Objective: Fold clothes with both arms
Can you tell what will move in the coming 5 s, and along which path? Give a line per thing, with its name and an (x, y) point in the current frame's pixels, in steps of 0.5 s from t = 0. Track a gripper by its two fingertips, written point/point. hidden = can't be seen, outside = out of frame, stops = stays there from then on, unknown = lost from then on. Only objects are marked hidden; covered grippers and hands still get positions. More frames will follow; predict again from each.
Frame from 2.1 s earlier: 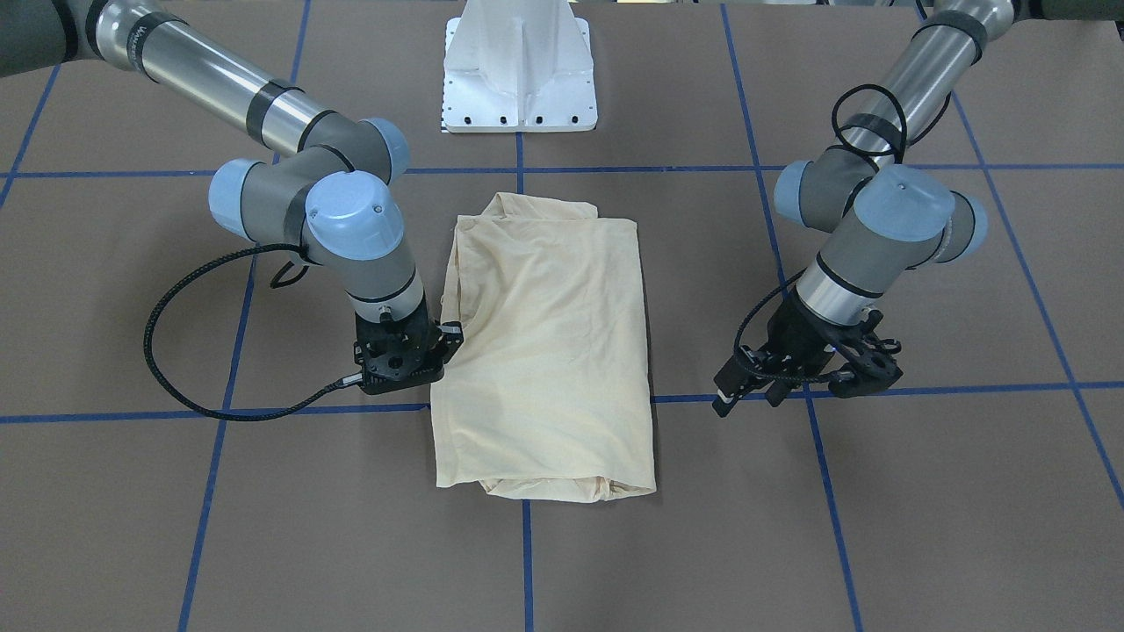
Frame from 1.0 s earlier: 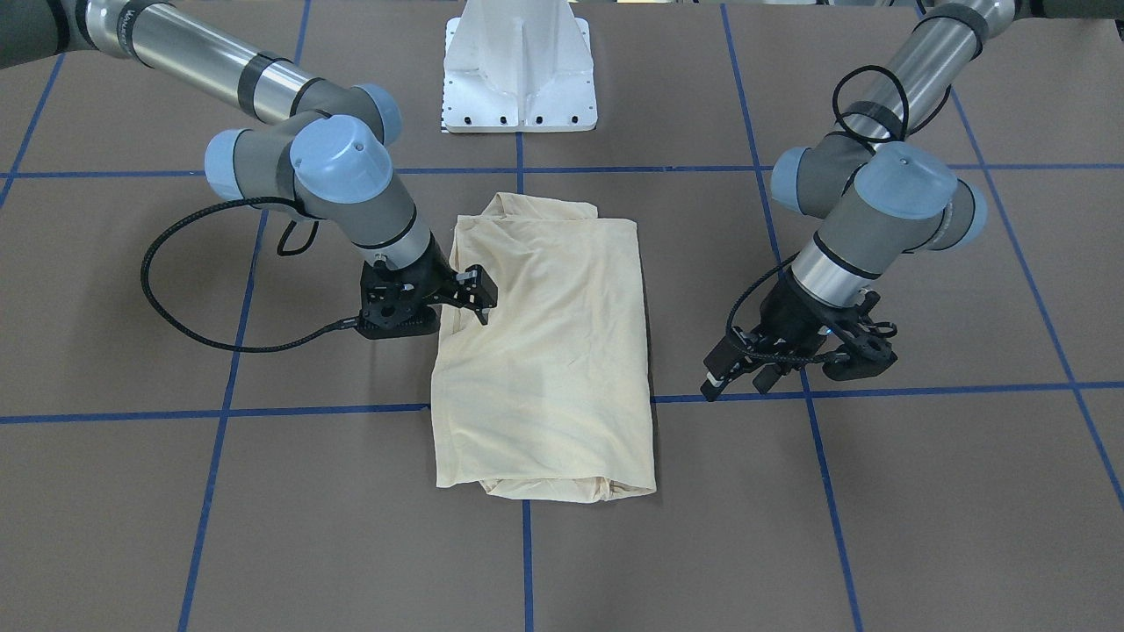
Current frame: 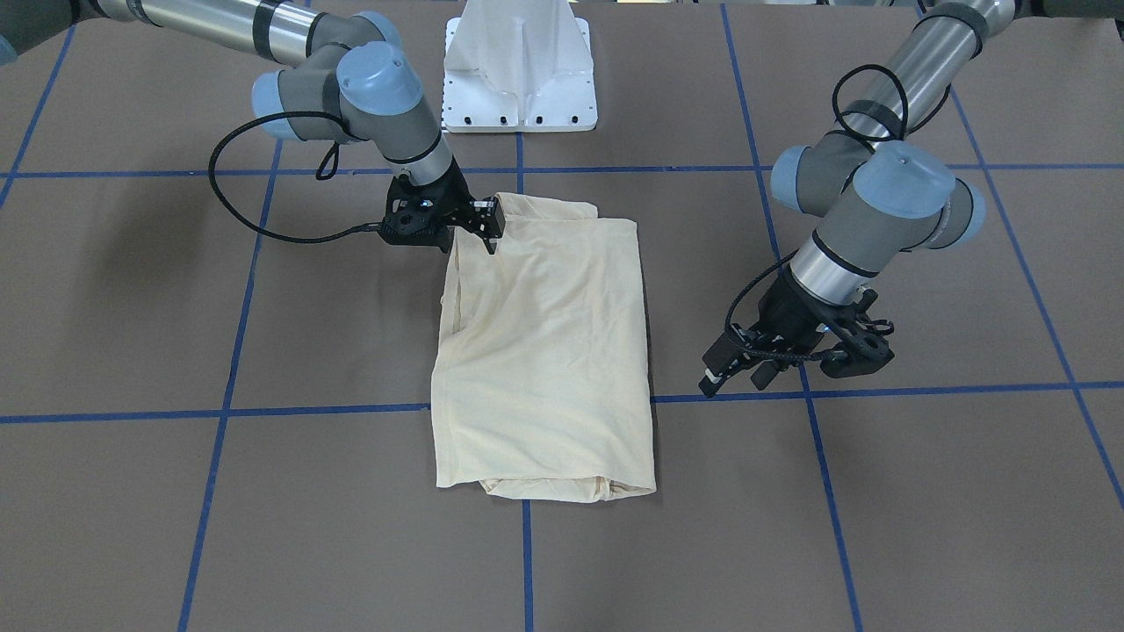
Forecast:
robot's left gripper: (753, 387)/(705, 393) (753, 388)/(705, 394) (753, 388)/(705, 394) (754, 387)/(706, 394) (753, 387)/(706, 393) (752, 387)/(705, 393) (751, 386)/(703, 392) (721, 351)/(676, 355) (673, 262)/(639, 261) (645, 227)/(612, 230) (642, 225)/(608, 231)
robot's right gripper: (493, 252)/(449, 251) (491, 253)/(454, 252) (488, 261)/(451, 260) (481, 262)/(462, 262) (469, 258)/(469, 258) (457, 248)/(457, 248) (455, 246)/(454, 246) (481, 233)/(439, 234) (499, 213)/(448, 212) stops

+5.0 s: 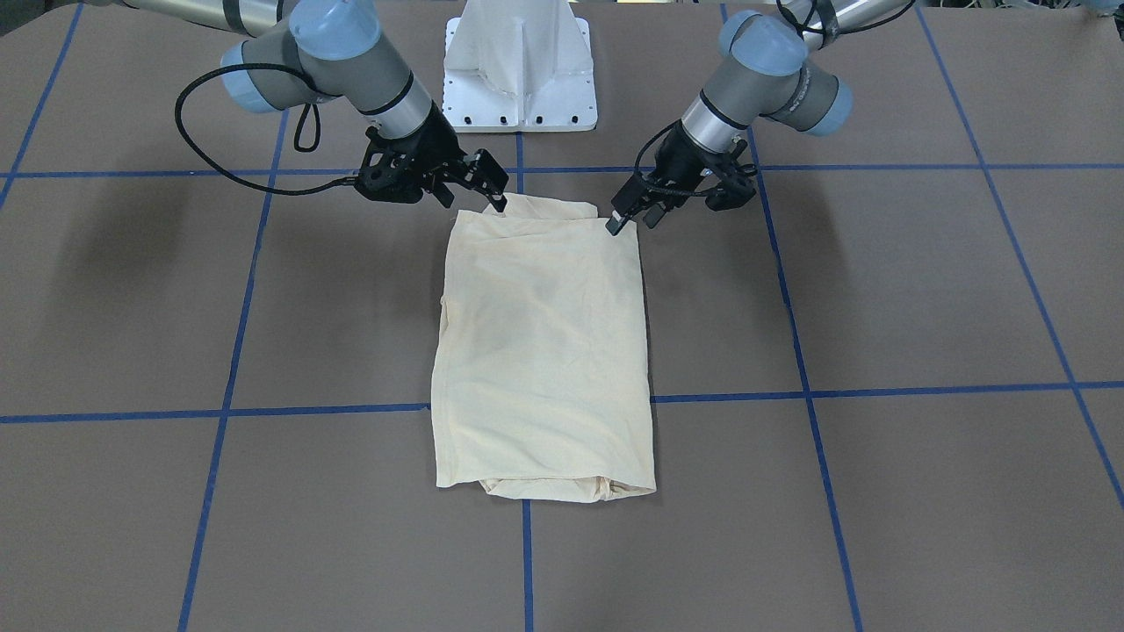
robot's left gripper: (643, 226)/(608, 232) (636, 221)/(601, 227) (635, 221)/(600, 227) (636, 222)/(601, 229) (631, 221)/(599, 227) (613, 227)/(607, 228) (611, 226)/(609, 227) (620, 227)/(605, 229) (633, 226)/(602, 231) (631, 227)/(601, 233) (618, 232)/(609, 234)

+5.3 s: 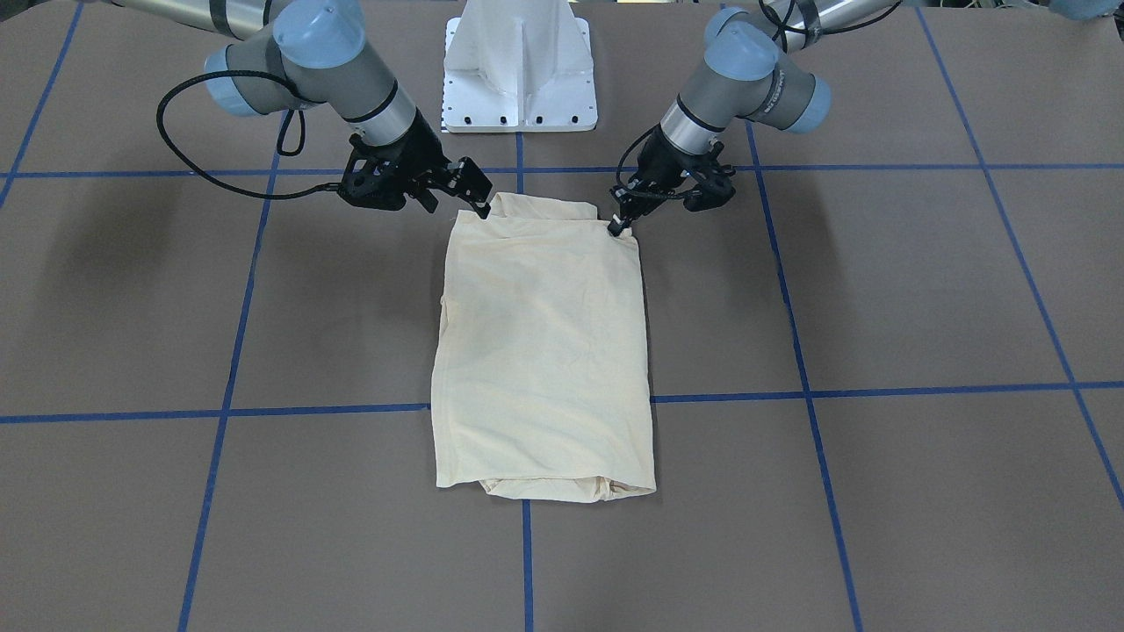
robot's right gripper: (486, 217)/(438, 212) (492, 215)/(444, 209) (501, 217)/(452, 208) (512, 225)/(465, 207) stops

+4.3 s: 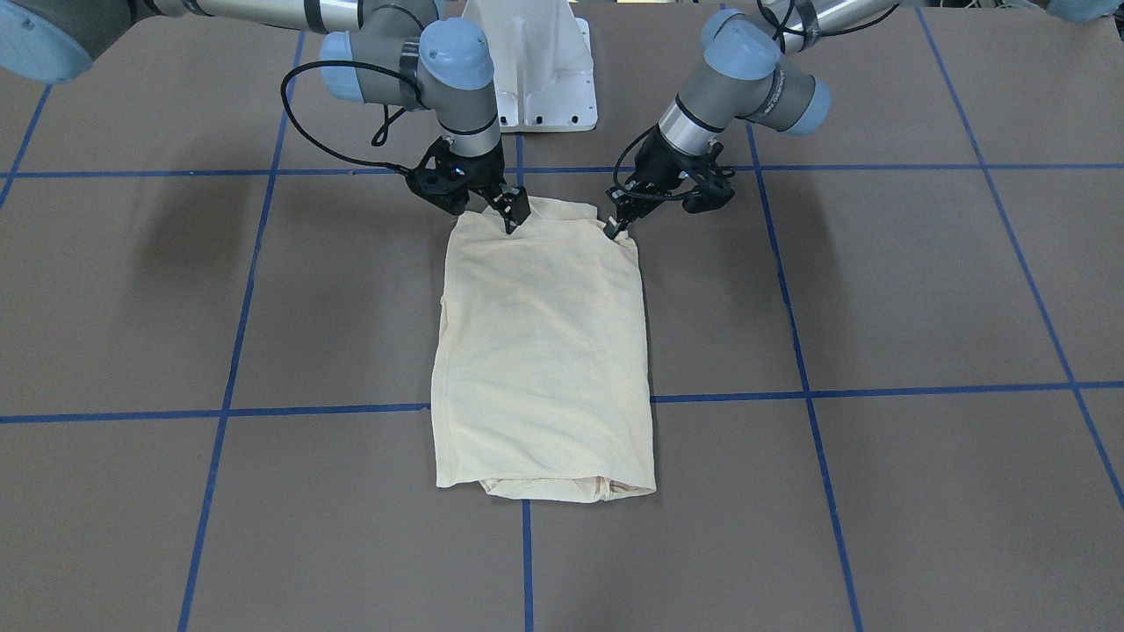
cream shirt: (544, 353) (544, 353) (544, 353) (544, 353) (544, 353) (544, 353) (542, 350) (539, 346) (537, 342) (535, 331) (533, 317)
robot's left gripper: (608, 237)/(608, 237) (608, 237)/(608, 237) (609, 237)/(608, 237) (609, 237)/(609, 237) (610, 237)/(609, 237) (609, 237)/(608, 237) (609, 237)/(608, 237) (608, 237)/(608, 237) (606, 230)/(605, 230) (583, 183)/(583, 183) (573, 149)/(573, 149)
robot's right gripper: (511, 232)/(468, 208) (513, 230)/(469, 207) (513, 230)/(469, 207) (513, 230)/(477, 211) (517, 229)/(488, 214) (516, 231)/(486, 215) (512, 229)/(492, 218) (504, 227)/(503, 226) (493, 211)/(491, 210) (481, 182)/(480, 182) (483, 173)/(482, 173)

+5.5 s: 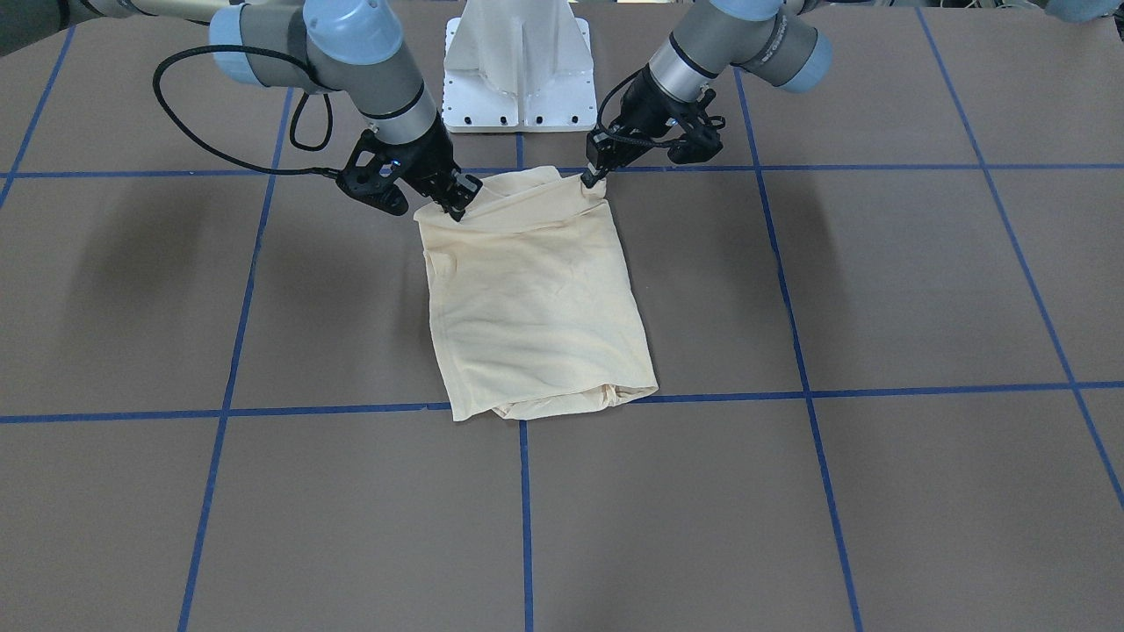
cream shirt: (532, 302) (542, 323) (549, 341) (550, 350) stops
robot's left gripper: (586, 186)/(585, 186) (611, 242)/(611, 242) (630, 311)/(629, 311) (643, 344)/(642, 344) (637, 376)/(637, 377) (634, 385)/(633, 386) (639, 383)/(627, 388) (677, 371)/(633, 391) (722, 334)/(673, 347) (743, 322)/(694, 332) (748, 321)/(700, 332)
robot's right gripper: (460, 218)/(458, 218) (464, 252)/(463, 252) (482, 296)/(480, 295) (490, 339)/(489, 339) (495, 364)/(493, 363) (499, 370)/(498, 370) (502, 377)/(493, 373) (520, 386)/(467, 365) (564, 342)/(502, 333) (568, 333)/(526, 336) (568, 355)/(530, 359)

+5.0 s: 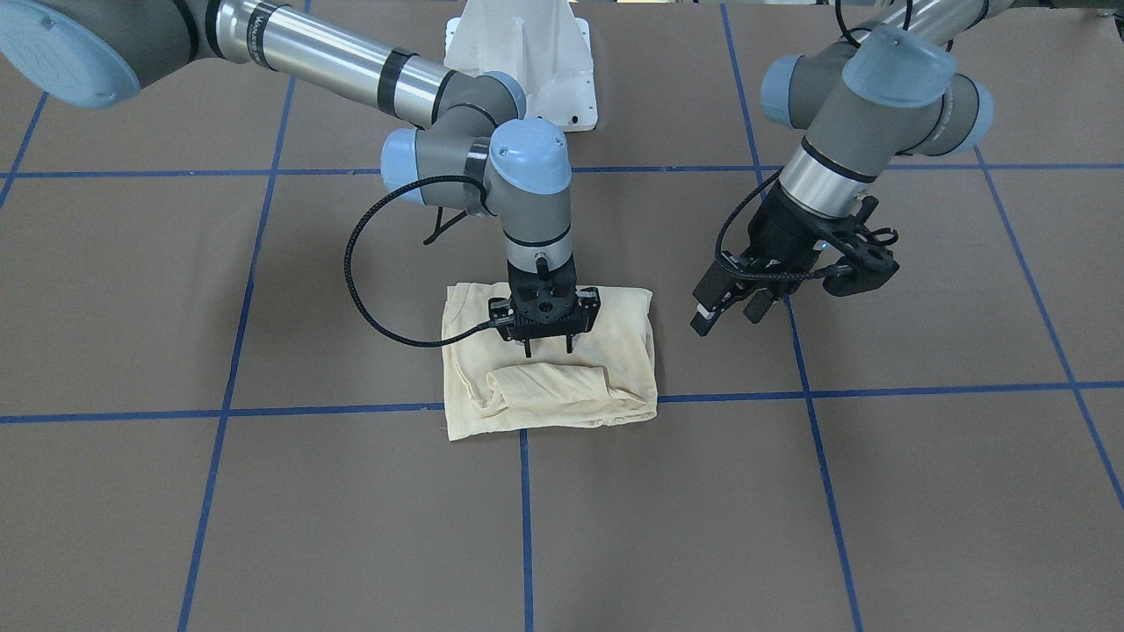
robot's left gripper: (748, 321)/(699, 332) (753, 322)/(705, 333) (756, 323)/(708, 335) (783, 322)/(734, 331) (892, 295)/(837, 296) (978, 295)/(924, 300) (993, 305)/(938, 310) (1089, 290)/(1017, 287) outside/(1109, 267) outside outside
robot's right gripper: (568, 353)/(530, 357) (561, 397)/(526, 400) (550, 440)/(508, 443) (529, 435)/(454, 438) (391, 416)/(311, 415) (241, 378)/(158, 380) (130, 391)/(46, 384) outside outside outside outside

